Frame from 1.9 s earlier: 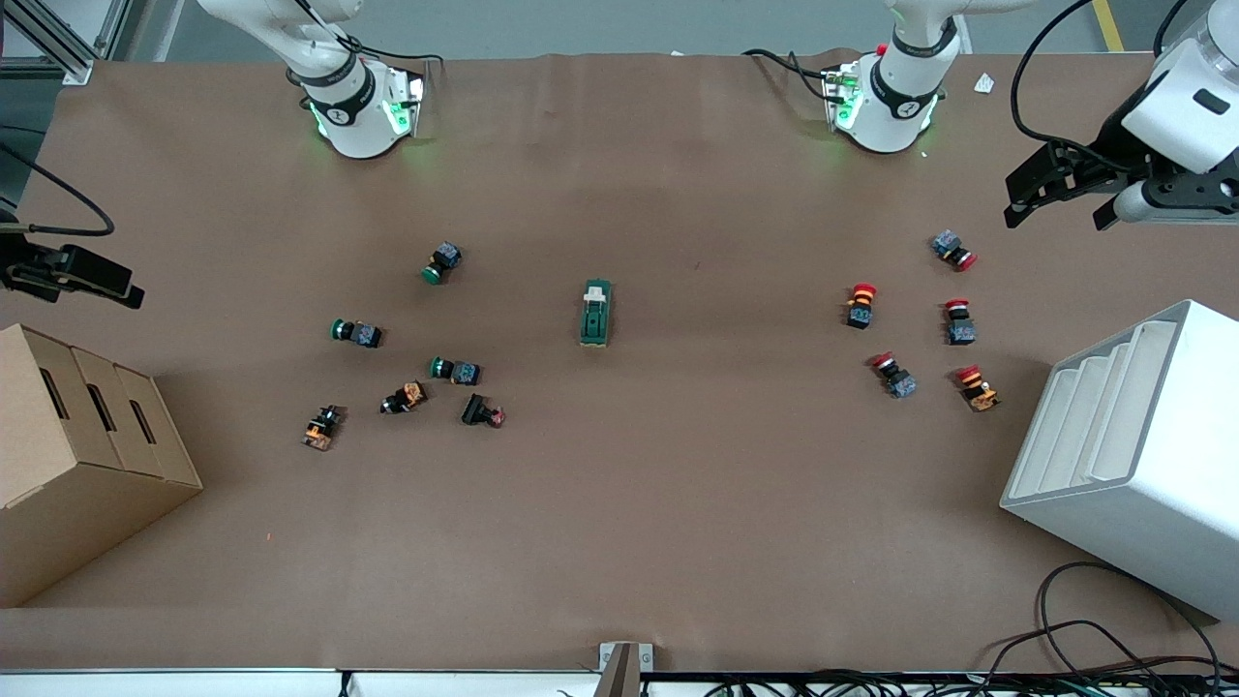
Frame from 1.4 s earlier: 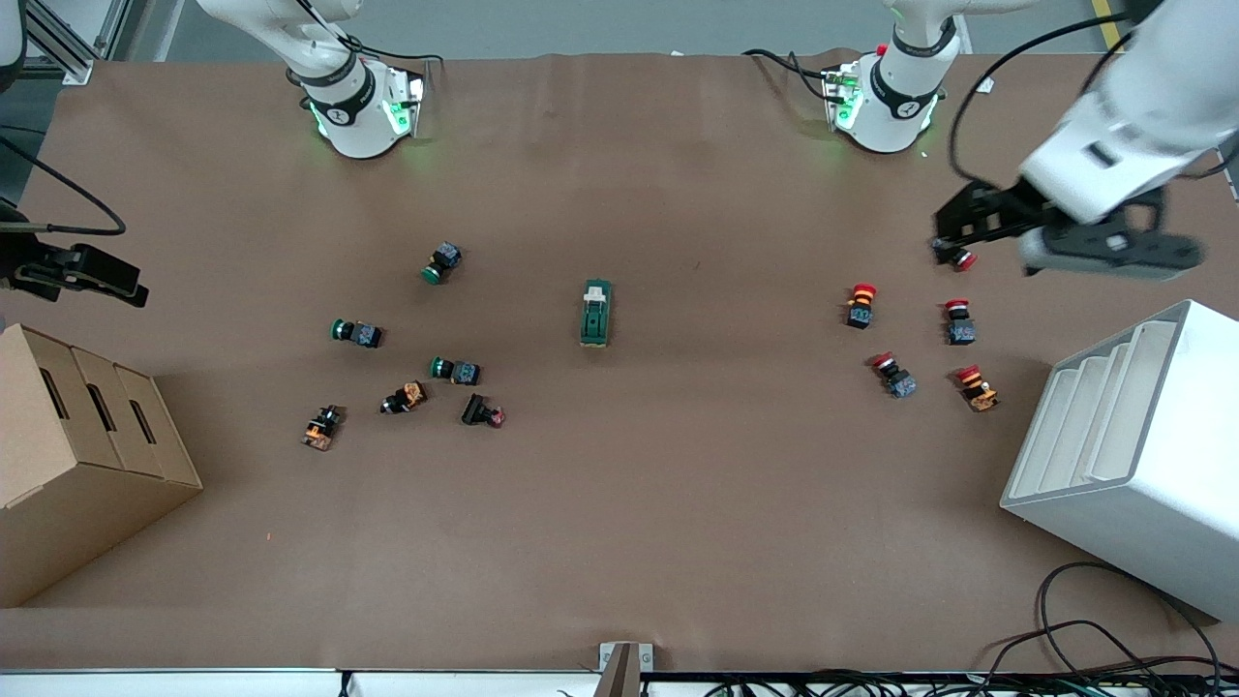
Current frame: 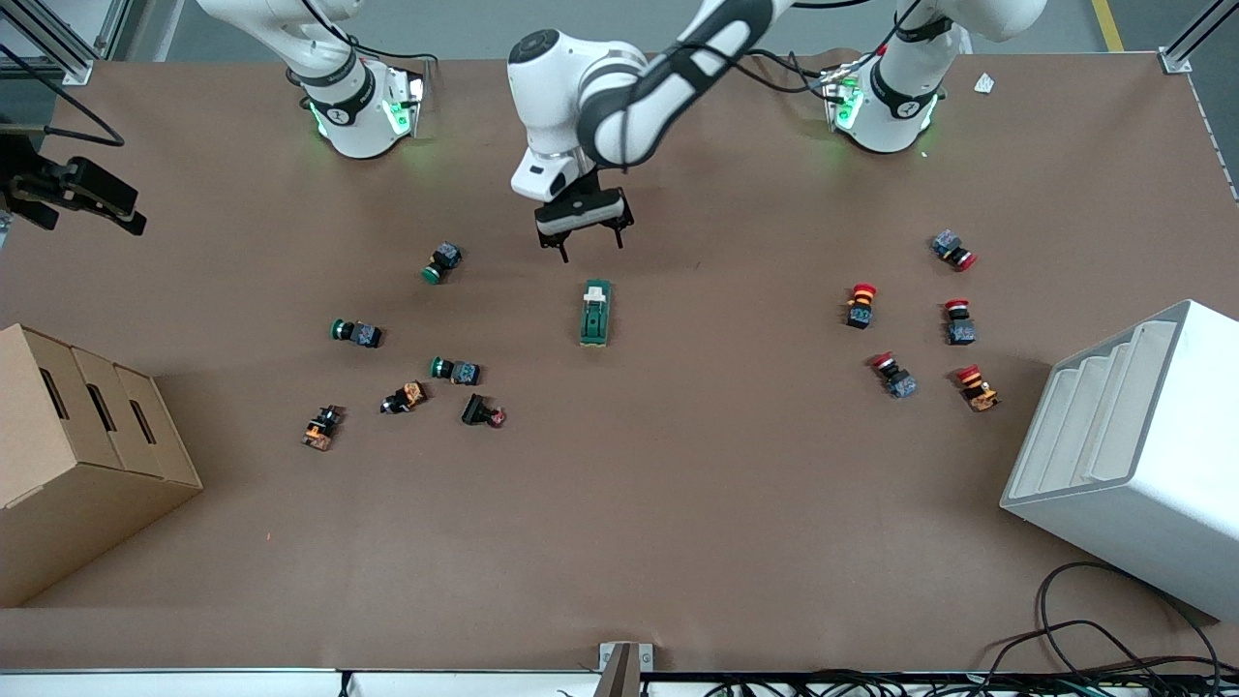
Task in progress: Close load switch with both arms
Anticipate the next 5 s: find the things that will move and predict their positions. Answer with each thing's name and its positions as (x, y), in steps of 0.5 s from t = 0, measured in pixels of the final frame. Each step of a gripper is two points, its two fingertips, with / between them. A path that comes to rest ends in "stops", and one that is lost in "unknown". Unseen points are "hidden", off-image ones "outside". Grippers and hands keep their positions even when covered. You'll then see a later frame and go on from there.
robot's left gripper: (566, 259)/(617, 246) (568, 265)/(614, 259) (565, 269)/(612, 272) (575, 284)/(622, 286) stops
robot's right gripper: (59, 224)/(141, 228) (69, 221)/(150, 224) (69, 219)/(150, 222) (90, 232)/(168, 234) (104, 262)/(181, 262) (139, 275)/(212, 278) (251, 298)/(316, 314) (363, 297)/(418, 325) (463, 299)/(512, 331) (528, 294)/(572, 327) (551, 294)/(590, 325)

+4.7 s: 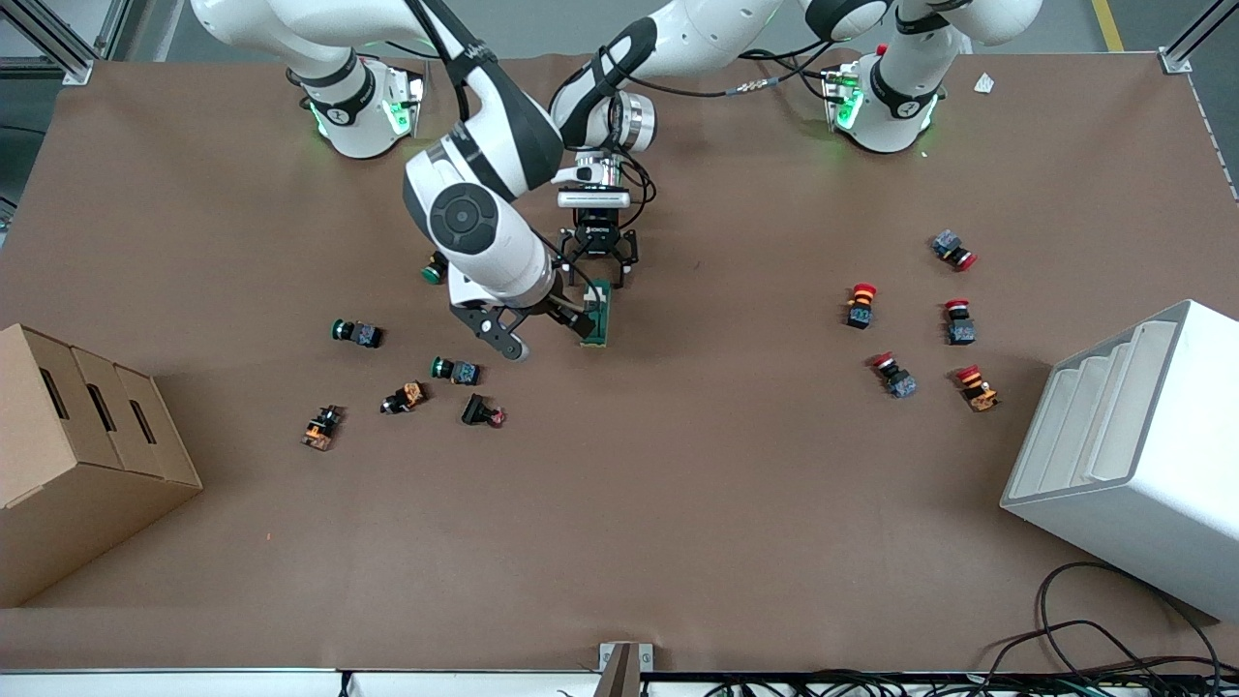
robot's right gripper: (540, 295)/(583, 328) (561, 293)/(598, 324) (577, 303)/(612, 332) (588, 289)/(624, 318) (592, 288)/(627, 317) (587, 300)/(621, 332) (586, 316)/(618, 348) (586, 323)/(618, 357) (587, 327)/(618, 360) (589, 334)/(621, 367) (591, 338)/(622, 371)

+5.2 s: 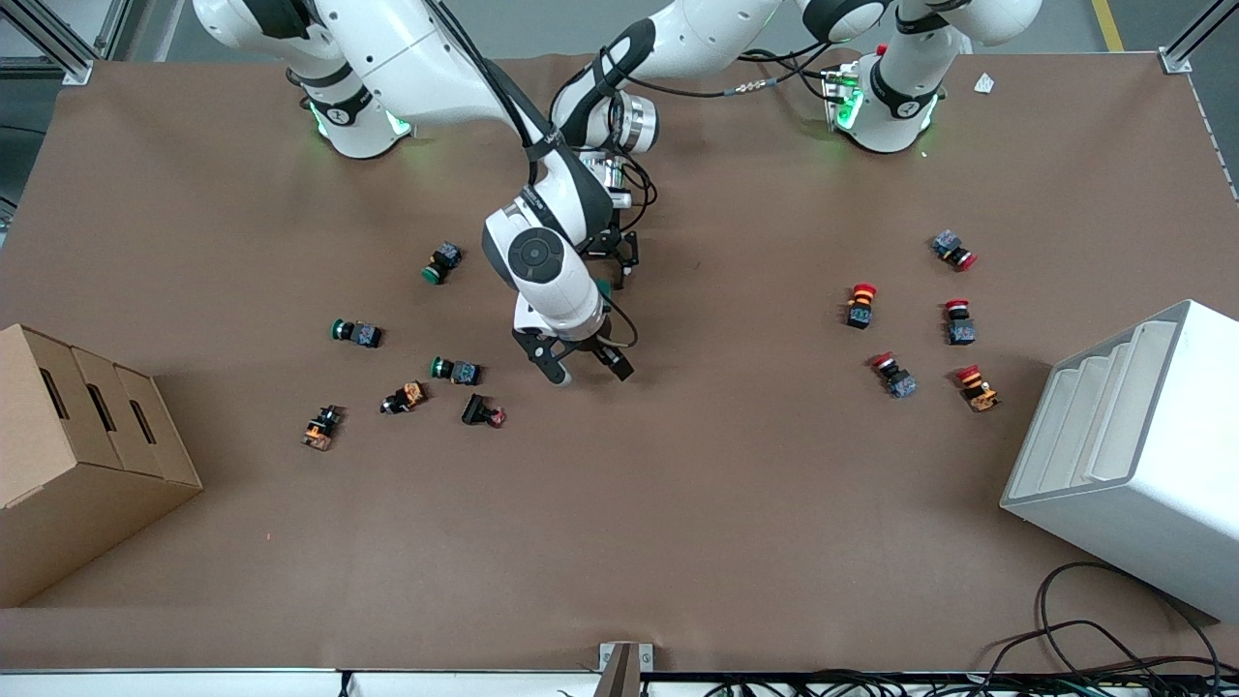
robot's left gripper: (572, 288)/(619, 290) (572, 288)/(619, 290) (577, 291)/(624, 290) (565, 278)/(615, 269) (574, 291)/(629, 273) (621, 322)/(684, 303) (734, 358)/(808, 343) (843, 350)/(923, 346) (977, 304)/(1061, 306) (1025, 258)/(1110, 261) (1019, 226)/(1103, 228)
robot's right gripper: (591, 339)/(622, 372) (565, 361)/(599, 395) (504, 355)/(548, 384) (469, 347)/(518, 370) (444, 349)/(497, 370) (427, 352)/(481, 371) (421, 354)/(476, 373) (419, 353)/(473, 370) (417, 354)/(471, 371) (405, 358)/(461, 373) (366, 358)/(425, 369)

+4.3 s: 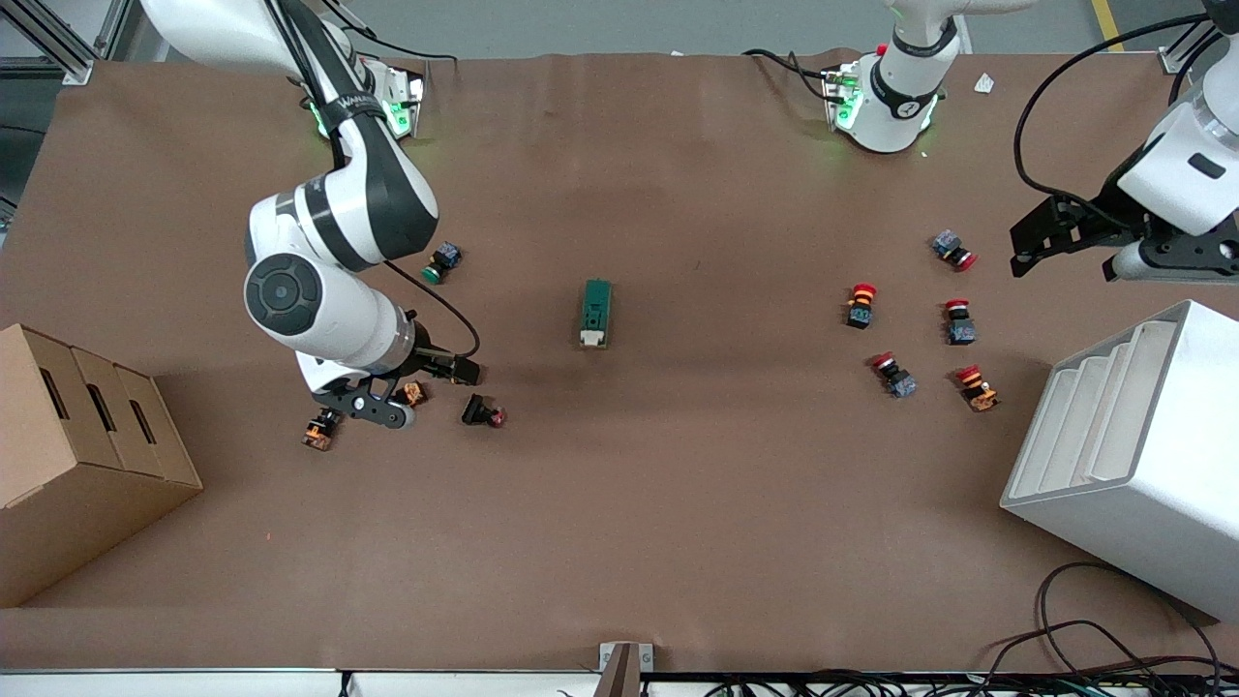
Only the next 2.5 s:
robot's left gripper: (1018, 272)/(1104, 275) (1024, 231)/(1108, 233) stops
robot's right gripper: (412, 356)/(466, 373) (383, 358)/(440, 371) (294, 366)/(356, 371) (130, 343)/(200, 342) (45, 291)/(123, 295) (10, 238)/(93, 247)

